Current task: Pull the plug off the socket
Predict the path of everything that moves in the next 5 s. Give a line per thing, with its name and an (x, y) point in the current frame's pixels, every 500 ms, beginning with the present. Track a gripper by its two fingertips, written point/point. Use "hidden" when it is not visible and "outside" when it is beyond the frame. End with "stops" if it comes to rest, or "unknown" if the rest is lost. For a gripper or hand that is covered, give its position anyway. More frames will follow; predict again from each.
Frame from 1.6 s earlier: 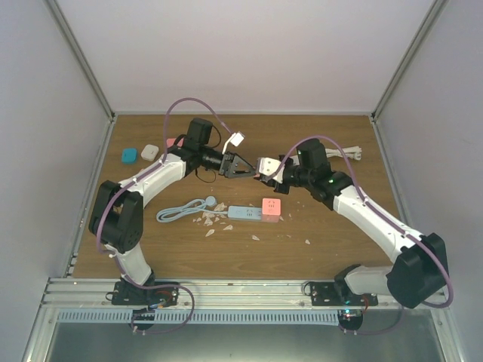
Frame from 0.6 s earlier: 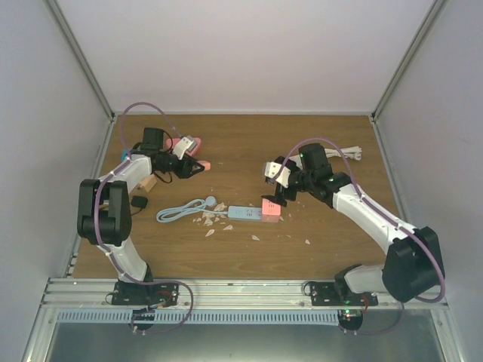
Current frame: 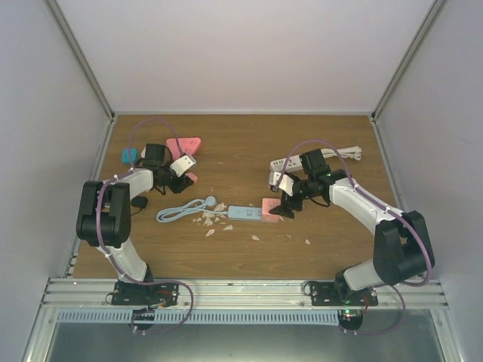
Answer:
pink cube adapter: (271, 210) (271, 210) (271, 210) (271, 210) (273, 208) (276, 206) (274, 199) (271, 187) (267, 187) (266, 188) (256, 185)
robot's left gripper: (185, 174)/(192, 182) (189, 167)/(200, 188) (239, 193)/(240, 214) (247, 207)/(247, 218) (248, 208)/(248, 218) (251, 207)/(250, 217) (247, 200)/(247, 216) (247, 169)/(249, 196) (259, 183)/(257, 207) (260, 185)/(259, 201) (250, 182)/(250, 196)
robot's right gripper: (270, 212)/(273, 186) (271, 216)/(273, 191) (269, 221)/(270, 199) (268, 217)/(268, 202) (269, 216)/(270, 201) (273, 216)/(273, 200) (274, 212)/(275, 196) (266, 193)/(268, 178) (265, 196)/(264, 180) (264, 197)/(263, 181) (268, 196)/(269, 172)

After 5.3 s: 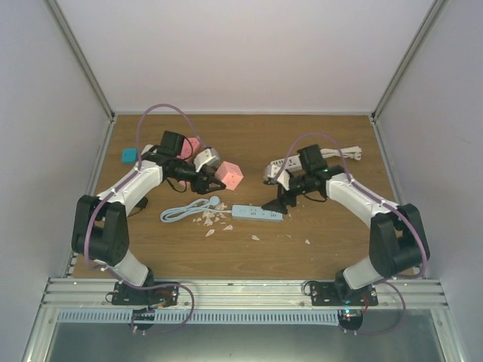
pink cube adapter: (229, 175) (205, 171) (195, 177) (173, 200) (166, 201) stops
light blue power strip: (257, 213) (259, 213) (273, 213) (292, 218) (294, 219) (294, 219) (287, 206) (275, 196) (255, 194) (250, 194) (247, 190)
robot's left gripper: (221, 174)/(225, 186) (194, 169)/(200, 180) (185, 175)/(192, 187) (163, 195)/(169, 209) (158, 173)/(166, 194) (216, 187)/(217, 202) (217, 213)/(216, 223) (255, 247)/(250, 258) (268, 228)/(261, 245) (232, 169)/(233, 188) (230, 174)/(232, 192)
robot's right gripper: (263, 208)/(264, 183) (245, 223)/(243, 205) (262, 219)/(262, 208) (281, 224)/(280, 213) (285, 225)/(286, 204) (294, 241)/(294, 229) (300, 229)/(301, 222) (281, 202)/(283, 194) (270, 204)/(272, 187) (276, 250)/(276, 226) (299, 231)/(300, 218)

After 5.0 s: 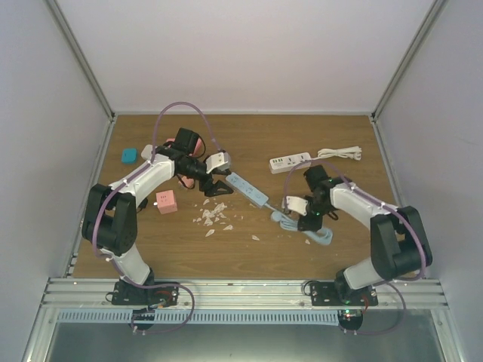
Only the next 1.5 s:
light blue power strip: (247, 189) (269, 190) (300, 177) (300, 176)
robot's left gripper: (230, 174)/(232, 192) (229, 171)/(232, 190) (221, 166)/(226, 186) (191, 142)/(202, 160)
robot's right gripper: (299, 230)/(301, 217) (332, 202)/(334, 195) (368, 195)/(373, 182) (367, 171)/(380, 148)

